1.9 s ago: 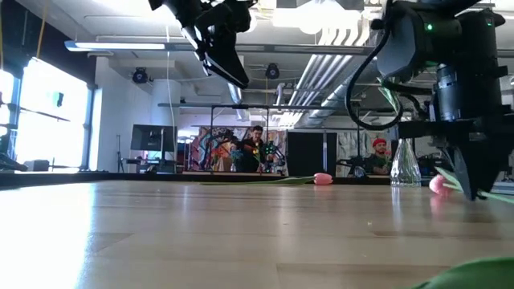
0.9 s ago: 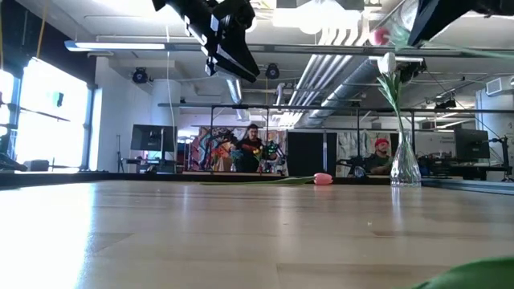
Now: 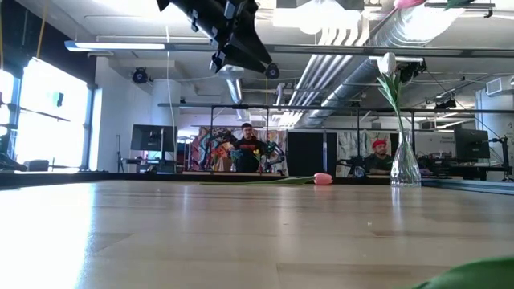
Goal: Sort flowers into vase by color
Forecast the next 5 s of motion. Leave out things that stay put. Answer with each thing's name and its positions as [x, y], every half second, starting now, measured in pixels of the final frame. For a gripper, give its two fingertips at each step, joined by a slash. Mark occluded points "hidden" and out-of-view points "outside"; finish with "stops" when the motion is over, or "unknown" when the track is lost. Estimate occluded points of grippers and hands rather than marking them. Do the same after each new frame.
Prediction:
robot's left gripper: [265, 71]/[270, 63] [266, 70]/[271, 62] [266, 70]/[272, 62] [265, 72]/[271, 64] [266, 71]/[273, 62] [269, 68]/[275, 59] [269, 67]/[276, 58] [269, 67]/[276, 57] [271, 64]/[277, 55] [273, 60]/[278, 50] [268, 68]/[272, 59]

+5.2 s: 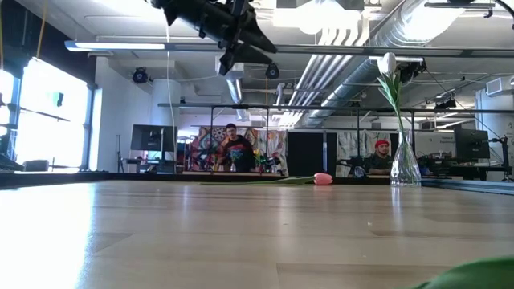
pink tulip: [283, 181] [283, 181] [283, 181] [283, 181] [283, 181] [283, 181] [283, 181] [282, 176] [281, 171] [277, 122] [271, 44]
robot's left gripper: [272, 62]/[276, 53] [262, 73]/[267, 66] [250, 81]/[257, 73] [258, 110]/[265, 102] [271, 130]/[278, 125] [265, 173]/[270, 172] [247, 182]/[253, 181] [237, 185]/[239, 185] [228, 186]/[228, 186] [258, 95]/[258, 95] [281, 16]/[281, 16]
robot's right gripper: outside outside outside outside outside outside outside/[334, 1] outside outside outside/[337, 12] outside

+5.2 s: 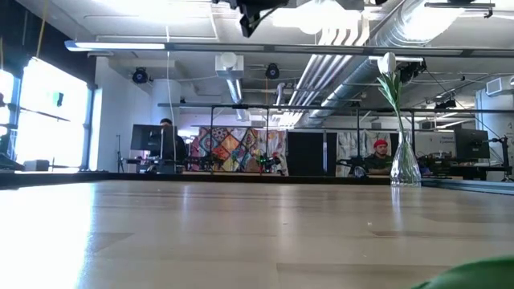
robot's left gripper: [287, 3]/[287, 3] outside [282, 18]/[284, 6] [296, 24]/[299, 12] [293, 43]/[297, 33] [290, 47]/[295, 38] [291, 45]/[296, 35] [294, 44]/[299, 34] [296, 42]/[301, 33] [303, 27]/[307, 17] [315, 2]/outside

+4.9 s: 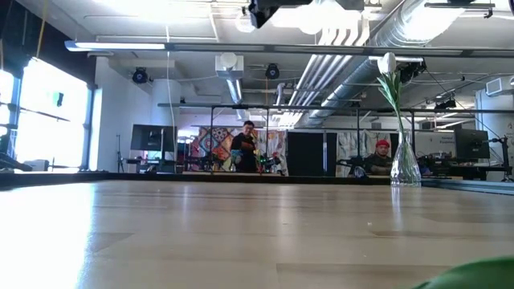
pink tulip with green leaves: [474, 276] [474, 276] [474, 276] [475, 276] [480, 278] [397, 164] [371, 12] [271, 13] hidden hidden hidden
robot's left gripper: [310, 3]/outside [291, 27]/[284, 3] [303, 26]/outside [260, 287]/outside outside [328, 180]/[328, 180] outside outside outside outside outside

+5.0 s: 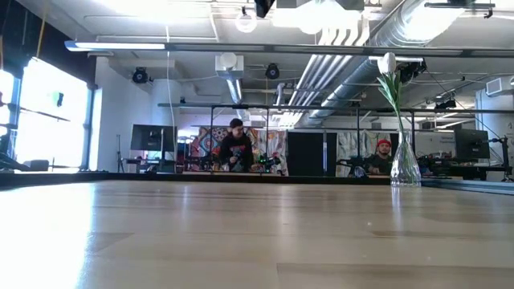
robot's left gripper: outside outside outside outside outside outside outside outside outside [279, 11]/[279, 11] [247, 21]/[247, 21]

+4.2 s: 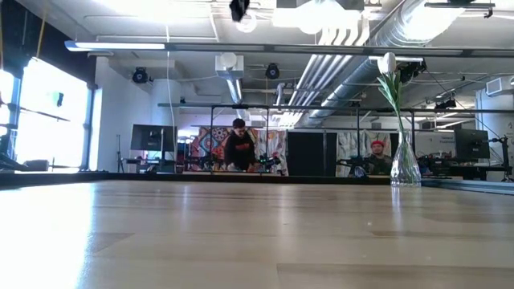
robot's left gripper: outside [262, 18]/[262, 18] [245, 30]/[245, 30] [238, 13]/[238, 13] [234, 19]/[234, 19] [230, 28]/[230, 28] [234, 35]/[234, 35] [243, 33]/[243, 33] [225, 24]/[225, 24] [196, 41]/[196, 41] [165, 63]/[165, 63]
robot's right gripper: outside outside outside outside outside outside outside outside outside [388, 2]/[388, 2] [393, 17]/[393, 17]

